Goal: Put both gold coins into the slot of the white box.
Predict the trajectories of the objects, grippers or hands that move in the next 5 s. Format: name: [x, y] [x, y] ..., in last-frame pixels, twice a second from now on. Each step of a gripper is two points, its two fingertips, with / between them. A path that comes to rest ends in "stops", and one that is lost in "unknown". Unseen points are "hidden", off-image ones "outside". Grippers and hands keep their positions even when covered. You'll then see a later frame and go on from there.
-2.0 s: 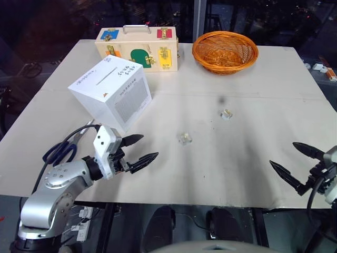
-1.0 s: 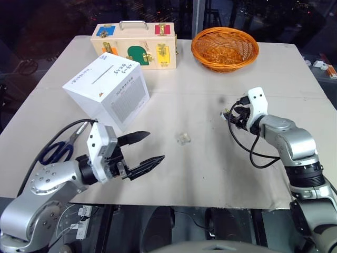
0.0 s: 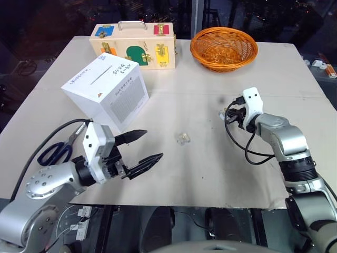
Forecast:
gold coin: [226, 110] [214, 108] [203, 107] [201, 108] [199, 110] [164, 91] [129, 73] [86, 58] [97, 68] [97, 71] hidden
left gripper: [147, 131]/[163, 154] [172, 112]/[182, 128] [192, 98]/[197, 107] [194, 103]/[198, 111] [196, 107]/[199, 113] [161, 89]/[163, 94] [126, 72]/[128, 75] [83, 56]/[84, 58] [95, 66]/[96, 68] [96, 70]/[97, 71] [120, 61]/[130, 74]
right gripper: [229, 110]/[227, 112] [216, 107]/[214, 110] [206, 105]/[203, 110] [204, 106]/[201, 111] [203, 108]/[199, 113] [208, 97]/[200, 111] [213, 87]/[200, 109] [215, 77]/[199, 106] [213, 81]/[197, 110] [214, 83]/[197, 113] [201, 112]/[186, 134]

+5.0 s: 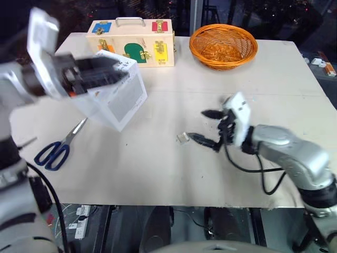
gold coin: [184, 138] [182, 135] [181, 132] [184, 116] [189, 107] [189, 108] [187, 106] [148, 87] [103, 71] [95, 71] hidden
left gripper: [120, 61]/[130, 74] [128, 125]/[135, 146] [126, 129]/[133, 151] [133, 120]/[141, 137] [181, 98]/[183, 104] [189, 100]/[190, 108] [185, 102]/[186, 105] [146, 84]/[148, 87] [102, 68]/[104, 70] [96, 70]/[96, 72] [106, 52]/[108, 55]
right gripper: [201, 112]/[186, 134] [185, 131]/[179, 139] [183, 132]/[181, 134] [187, 116]/[185, 119] [192, 108]/[190, 112] [193, 108]/[190, 112] [191, 106]/[187, 111] [200, 87]/[191, 109] [210, 68]/[197, 102] [209, 63]/[194, 99] [208, 66]/[192, 102]

